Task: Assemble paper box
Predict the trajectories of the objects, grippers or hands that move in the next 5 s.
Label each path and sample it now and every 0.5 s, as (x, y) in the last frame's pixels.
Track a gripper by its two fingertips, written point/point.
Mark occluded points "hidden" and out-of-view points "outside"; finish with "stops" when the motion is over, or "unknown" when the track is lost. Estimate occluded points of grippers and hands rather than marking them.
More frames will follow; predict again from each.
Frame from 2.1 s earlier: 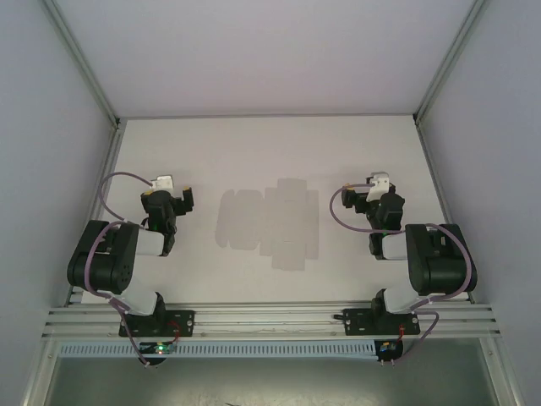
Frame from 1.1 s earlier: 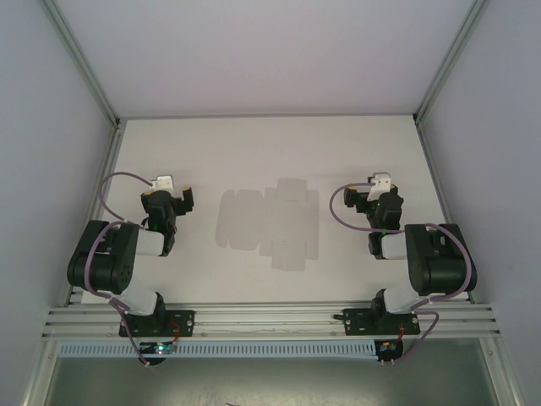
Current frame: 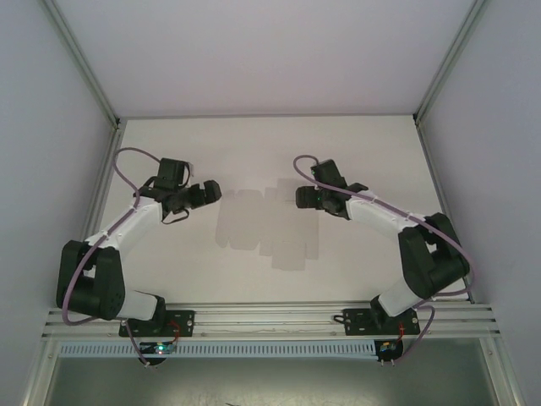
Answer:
white cardboard box blank: (270, 222) (270, 222) (271, 222) (273, 220) (276, 217) (277, 215) (273, 216) (271, 215) (274, 206) (277, 189) (278, 187)
robot's left gripper: (193, 200)/(218, 191) (211, 216)/(234, 206) (220, 218)/(243, 210) (224, 218)/(245, 210) (225, 214)/(244, 205) (246, 198)/(258, 194) (240, 210)/(251, 206) (241, 207)/(242, 207) (242, 196)/(243, 196) (235, 194)/(235, 195) (233, 193)/(234, 193)
robot's right gripper: (303, 195)/(324, 195) (305, 213)/(322, 212) (306, 213)/(320, 213) (306, 213)/(318, 213) (308, 213)/(319, 213) (307, 210)/(317, 211) (304, 207)/(313, 208) (302, 206)/(313, 207) (312, 204)/(325, 206) (317, 200)/(324, 195) (321, 195)/(327, 192)

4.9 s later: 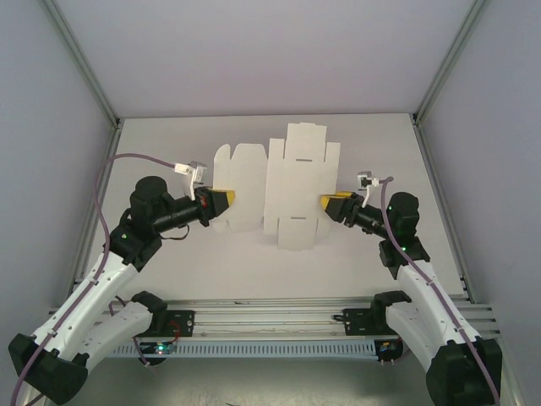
white cardboard box blank: (278, 187) (278, 187) (274, 186) (272, 184) (267, 184) (259, 188) (255, 194) (267, 222) (276, 236) (278, 242) (276, 240)
robot's left gripper: (234, 194)/(234, 194) (233, 195)/(233, 195) (227, 194)/(228, 194) (228, 193)/(228, 193) (230, 195)/(230, 195) (218, 217)/(229, 214) (191, 229)/(216, 221) (186, 223)/(213, 215) (200, 195)/(228, 197) (232, 194)/(245, 205) (244, 196)/(251, 204)
robot's right gripper: (321, 198)/(327, 194) (321, 189)/(324, 186) (319, 196)/(323, 192) (318, 198)/(319, 197) (318, 187)/(318, 187) (305, 177)/(305, 177) (283, 179)/(283, 179) (282, 184)/(282, 184) (279, 193)/(279, 193) stops

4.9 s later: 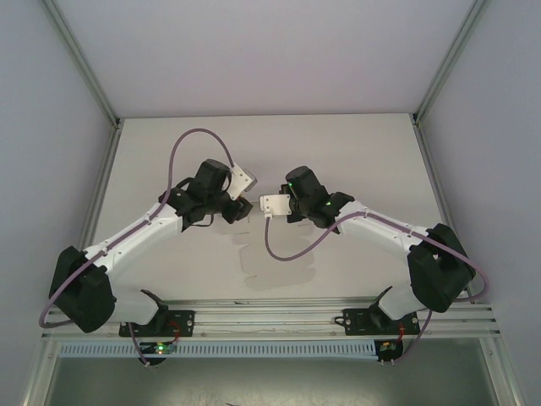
white cardboard box blank: (276, 240) (276, 240) (278, 242) (279, 244) (276, 242) (261, 225) (254, 216) (252, 208) (252, 208) (251, 213) (249, 214)
robot's left gripper: (243, 196)/(251, 204) (247, 198)/(252, 203) (244, 195)/(252, 205) (247, 201)/(252, 209) (251, 202)/(253, 204) (252, 184)/(253, 184) (252, 179)/(255, 179) (223, 185)/(246, 188) (188, 188)/(217, 188) (201, 191)/(221, 196) (212, 196)/(222, 201)
robot's right gripper: (280, 197)/(280, 197) (283, 197)/(283, 197) (284, 199)/(284, 199) (287, 202)/(287, 202) (286, 200)/(286, 200) (281, 194)/(281, 193) (277, 191)/(277, 191) (277, 182)/(277, 182) (280, 183)/(280, 183) (282, 188)/(282, 188) (281, 188)/(281, 188)

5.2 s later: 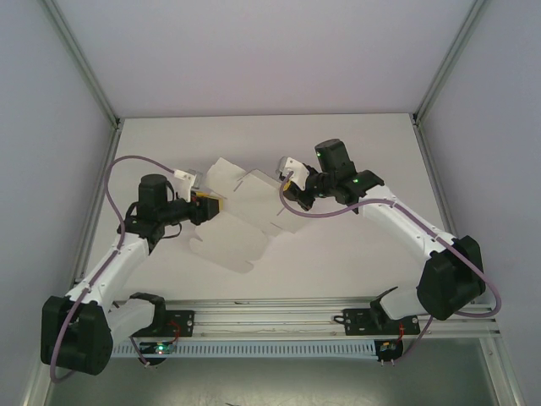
white cardboard box blank: (249, 214) (251, 212) (253, 213) (252, 220) (252, 223) (254, 221) (254, 224) (255, 224) (260, 221) (265, 218) (267, 221)
robot's left gripper: (216, 197)/(223, 201) (222, 201)/(226, 203) (228, 202)/(230, 203) (227, 203)/(229, 203) (230, 205)/(231, 205) (237, 200)/(240, 201) (223, 203)/(243, 206) (177, 200)/(209, 196) (161, 208)/(190, 195) (166, 205)/(193, 192) (169, 205)/(195, 192)
robot's right gripper: (280, 188)/(280, 188) (281, 188)/(281, 188) (280, 186)/(280, 186) (268, 198)/(268, 197) (266, 202)/(266, 202) (275, 202)/(275, 202) (271, 196)/(271, 196) (273, 195)/(273, 195) (274, 194)/(274, 193) (275, 185)/(275, 185) (276, 193)/(276, 193)

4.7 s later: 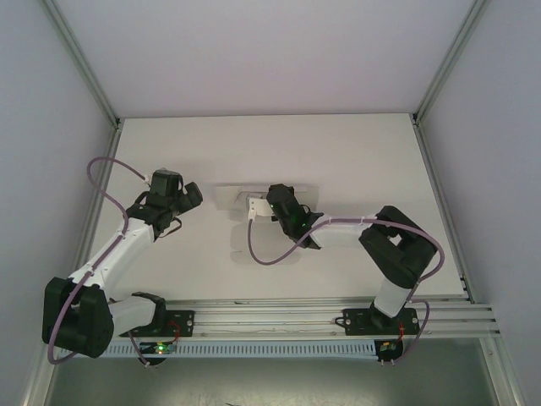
robot's left gripper: (167, 204)/(194, 191) (176, 206)/(202, 194) (208, 190)/(229, 192) (230, 196)/(238, 200) (238, 200)/(240, 201) (234, 194)/(236, 194) (232, 196)/(235, 197) (228, 197)/(232, 197) (219, 200)/(235, 197) (169, 208)/(197, 196) (207, 200)/(231, 197)
robot's right gripper: (274, 187)/(274, 187) (276, 191)/(276, 190) (275, 190)/(275, 189) (276, 188)/(276, 188) (276, 186)/(276, 186) (274, 186)/(274, 185) (278, 186)/(278, 186) (277, 187)/(277, 187) (277, 187)/(277, 186) (279, 185)/(279, 185) (282, 179)/(282, 179)

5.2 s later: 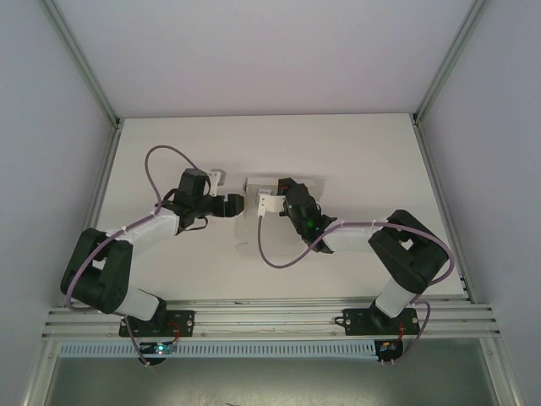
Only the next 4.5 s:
white cardboard box blank: (276, 213) (279, 218) (282, 223) (286, 228) (285, 229) (284, 229) (282, 229) stops
robot's left gripper: (225, 199)/(244, 201) (239, 202)/(254, 207) (238, 208)/(250, 214) (249, 210)/(259, 218) (246, 217)/(258, 226) (247, 215)/(260, 225) (253, 213)/(263, 220) (248, 217)/(258, 224) (248, 214)/(260, 224) (254, 213)/(264, 221)
robot's right gripper: (280, 180)/(280, 180) (281, 184)/(281, 184) (282, 191)/(282, 191) (287, 197)/(287, 197) (287, 198)/(287, 198) (286, 198)/(286, 198) (286, 199)/(286, 198) (282, 203)/(282, 202) stops

